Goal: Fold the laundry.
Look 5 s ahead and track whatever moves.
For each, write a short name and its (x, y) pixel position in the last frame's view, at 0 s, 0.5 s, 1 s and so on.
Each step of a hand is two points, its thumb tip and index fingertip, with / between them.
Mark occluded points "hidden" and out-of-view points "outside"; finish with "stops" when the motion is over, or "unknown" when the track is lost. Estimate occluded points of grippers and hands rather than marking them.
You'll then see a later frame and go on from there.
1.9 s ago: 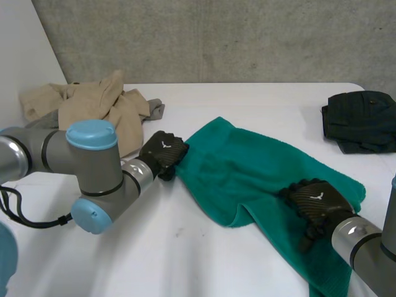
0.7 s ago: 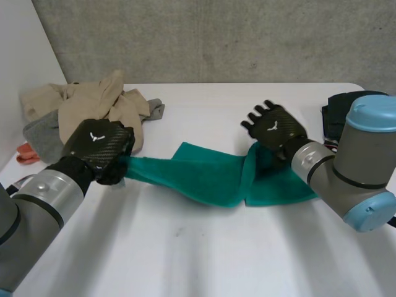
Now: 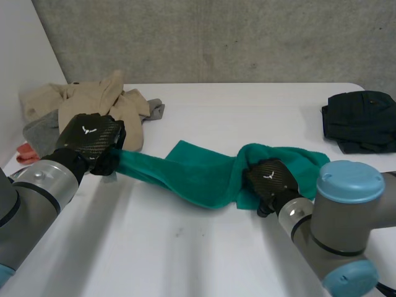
teal towel: (229, 175) (238, 160) (242, 81) (244, 41) (242, 57) (239, 74) (237, 104) (234, 156) (232, 193) (234, 177) (235, 164)
left robot hand: (115, 163)/(123, 141) (94, 139)/(102, 118) outside outside outside outside (106, 76)/(113, 53) (103, 180)/(116, 153) (105, 250)/(122, 220) (127, 183)/(139, 150) (140, 138)/(150, 96)
right robot hand: (261, 213)/(246, 179) (339, 142)/(324, 121) outside outside outside outside (383, 71)/(372, 49) (382, 154)/(365, 132) (376, 212)/(356, 188) (351, 166)/(340, 134) (338, 139)/(333, 99)

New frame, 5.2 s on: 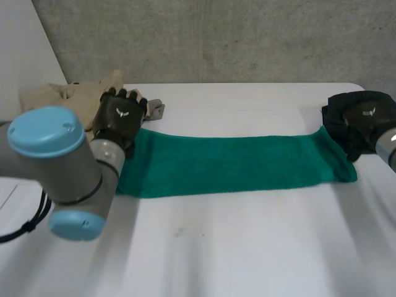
teal towel: (235, 164) (257, 166) (265, 169) (254, 172) (245, 175) (245, 175) (245, 175) (245, 172) (256, 179) (243, 183) (244, 183)
left robot hand: (131, 155)/(144, 101) (134, 178)/(149, 121) (154, 176)/(172, 119) (190, 173)/(212, 118) (218, 172)/(244, 119) (222, 176)/(246, 126) (225, 180)/(248, 133) (179, 145)/(186, 103) (176, 176)/(192, 120) (178, 165)/(192, 105) (203, 186)/(218, 128)
right robot hand: (351, 158)/(344, 118) outside outside outside (309, 210)/(285, 160) (309, 212)/(287, 166) (309, 214)/(290, 171) (312, 208)/(295, 170) (309, 180)/(291, 152) (251, 183)/(214, 137) (270, 184)/(240, 137)

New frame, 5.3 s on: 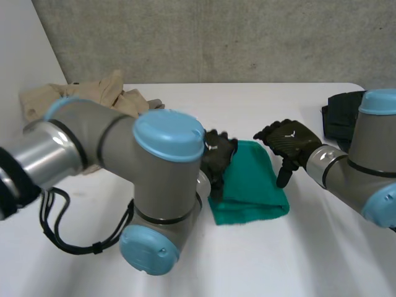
teal towel: (245, 183) (245, 183) (239, 174) (280, 88) (374, 100) (378, 102) (378, 106) (377, 110) stops
khaki shorts: (90, 118) (90, 118) (90, 118) (90, 118) (90, 118) (90, 118) (90, 118) (90, 118) (92, 118) (141, 110) (224, 189)
left robot hand: (217, 198)/(235, 142) (211, 194)/(229, 135) (208, 192)/(226, 131) (213, 165)/(232, 99) (221, 169)/(243, 103) (223, 174)/(247, 109) (229, 158)/(258, 82) (235, 142)/(269, 54) (102, 122)/(108, 86) (182, 141)/(196, 117) (212, 222)/(242, 179)
right robot hand: (281, 184)/(256, 137) (271, 210)/(246, 158) (262, 195)/(242, 158) (300, 80)/(287, 53) (395, 99)/(391, 77) outside outside outside (298, 211)/(262, 160) (320, 187)/(292, 132) (328, 181)/(302, 124)

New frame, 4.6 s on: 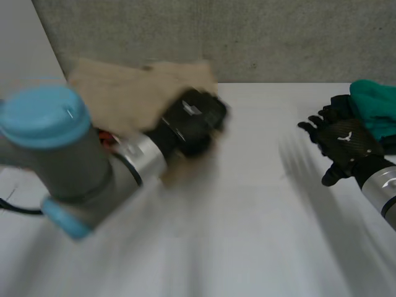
khaki shorts: (153, 108) (225, 191) (226, 198) (226, 198) (228, 191) (230, 185) (231, 180) (227, 182) (238, 197) (244, 70) (238, 104)
left robot hand: (207, 145)/(224, 121) (201, 222)/(227, 176) (180, 235)/(192, 188) (208, 270)/(218, 238) (194, 229)/(204, 200) (180, 187)/(191, 161) (167, 158)/(179, 133) (159, 178)/(173, 151) (160, 191)/(179, 164) outside (153, 162)/(166, 133)
right robot hand: (326, 181)/(299, 125) (324, 188)/(295, 133) (307, 213)/(273, 169) (296, 217)/(270, 189) (304, 204)/(279, 173) (312, 191)/(288, 156) (321, 177)/(298, 140) (336, 161)/(315, 128) (333, 168)/(310, 147) (339, 36)/(326, 30) (321, 102)/(307, 87)

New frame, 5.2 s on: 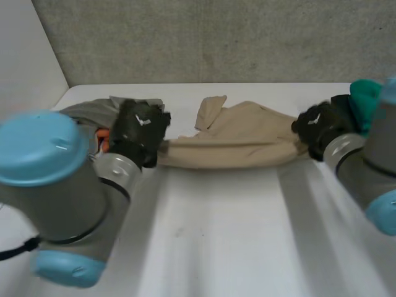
khaki shorts: (235, 137) (247, 210) (239, 106) (226, 127) (240, 201) (238, 220) (236, 214) (235, 210) (235, 209) (243, 217) (251, 205)
left robot hand: (153, 162)/(166, 133) (156, 212)/(176, 183) (170, 87)/(179, 61) (161, 152)/(174, 123) (156, 247)/(179, 207) (170, 202)/(197, 156) (168, 165)/(185, 137) (160, 179)/(175, 147) (164, 247)/(181, 216) (172, 292)/(186, 275) (180, 230)/(189, 209)
right robot hand: (311, 152)/(295, 130) (333, 185)/(309, 166) (309, 68)/(298, 42) (301, 138)/(285, 116) (321, 242)/(301, 225) (329, 255)/(308, 238) (327, 252)/(307, 235) (326, 247)/(306, 229) (325, 241)/(306, 223) (340, 254)/(320, 236) (333, 217)/(315, 191)

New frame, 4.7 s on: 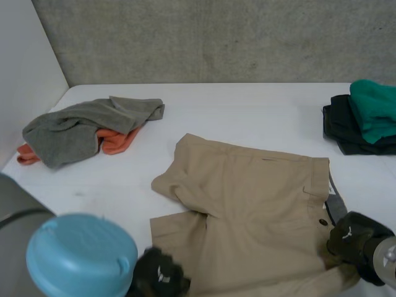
khaki shorts: (247, 223) (253, 193) (257, 175) (256, 176) (250, 178) (240, 183) (238, 184) (238, 184) (233, 173) (321, 68) (365, 95)
left robot hand: (175, 296)/(187, 285) (183, 186)/(189, 158) (185, 145)/(193, 100) (177, 180)/(192, 120) (181, 181)/(195, 118) (209, 191)/(222, 139) (203, 184)/(221, 126) (203, 192)/(227, 128) (205, 192)/(230, 127) (212, 176)/(239, 106) (225, 178)/(256, 105)
right robot hand: (350, 265)/(329, 246) (321, 185)/(306, 154) (312, 165)/(296, 123) (302, 194)/(281, 153) (269, 180)/(249, 144) (267, 189)/(247, 145) (284, 178)/(259, 127) (265, 213)/(237, 164) (258, 186)/(239, 154) (347, 73)/(344, 45) (394, 104)/(395, 80)

